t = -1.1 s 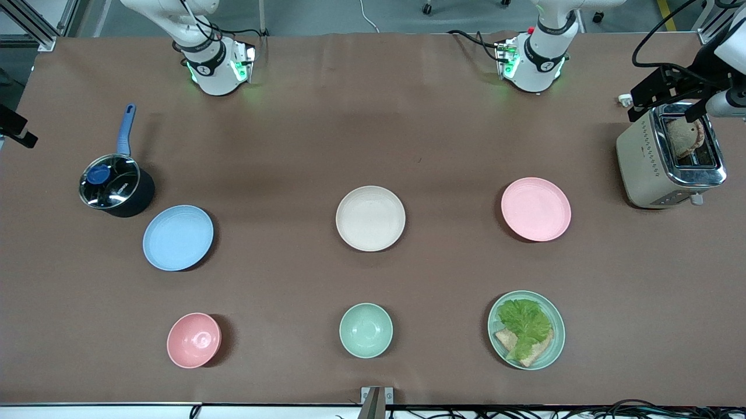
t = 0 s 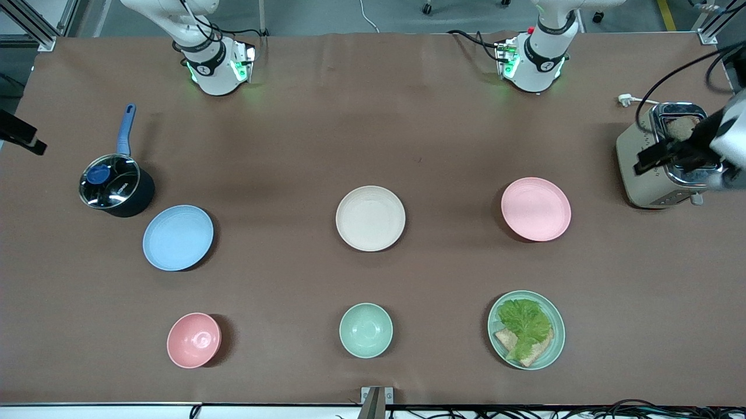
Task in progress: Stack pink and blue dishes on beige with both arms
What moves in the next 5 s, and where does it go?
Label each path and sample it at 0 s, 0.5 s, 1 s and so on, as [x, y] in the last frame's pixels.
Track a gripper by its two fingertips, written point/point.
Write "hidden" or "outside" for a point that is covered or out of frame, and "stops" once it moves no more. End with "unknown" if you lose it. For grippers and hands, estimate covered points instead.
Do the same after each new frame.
pink plate: [536, 210] [536, 210] [536, 210] [536, 210] [526, 215] [464, 213] [399, 208] [378, 217] [371, 218] stops
blue plate: [178, 237] [178, 237] [178, 237] [178, 237] [179, 238] [176, 240] [160, 239] [227, 244] [288, 232] [346, 215] [358, 214]
robot's left gripper: [636, 173]/[679, 171] [594, 213]/[625, 216] [565, 212]/[589, 216] [557, 212]/[569, 214] [564, 219]/[566, 220] [494, 216]/[496, 217] [430, 207]/[432, 207] [406, 211]/[408, 211] [401, 216]/[422, 214] [491, 218]/[528, 216] [597, 192]/[644, 194]
robot's right gripper: outside/[44, 151] [61, 203]/[99, 201] [113, 235]/[139, 229] [137, 238]/[158, 234] [152, 235]/[160, 234] [144, 237]/[145, 237] [126, 234]/[127, 234] [194, 236]/[196, 237] [254, 224]/[255, 224] [316, 209]/[318, 209] [334, 203]/[335, 203]

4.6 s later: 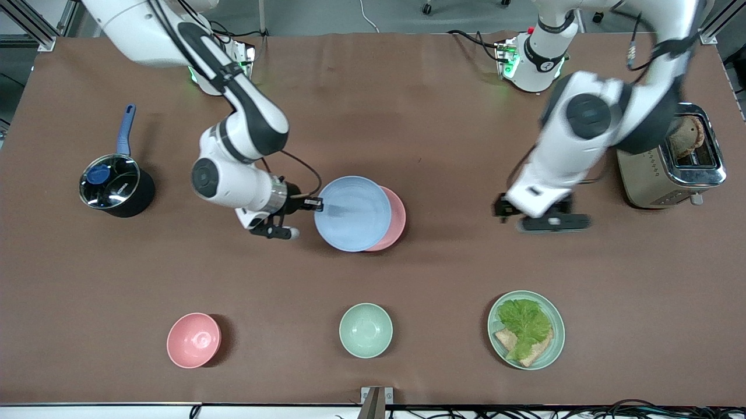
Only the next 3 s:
blue plate: [353, 213] [359, 214] [364, 215] stops
robot's left gripper: [503, 219]/[542, 218] [611, 185]/[660, 188] [682, 137]/[739, 140] [698, 125]/outside [704, 120]/outside [699, 122]/outside [684, 124]/[739, 123]
robot's right gripper: [320, 207]/[322, 207] [334, 204]/[336, 204] [336, 205]/[343, 206] [282, 220]/[310, 222] [140, 207]/[177, 215] [30, 159]/[76, 167] outside/[44, 146]

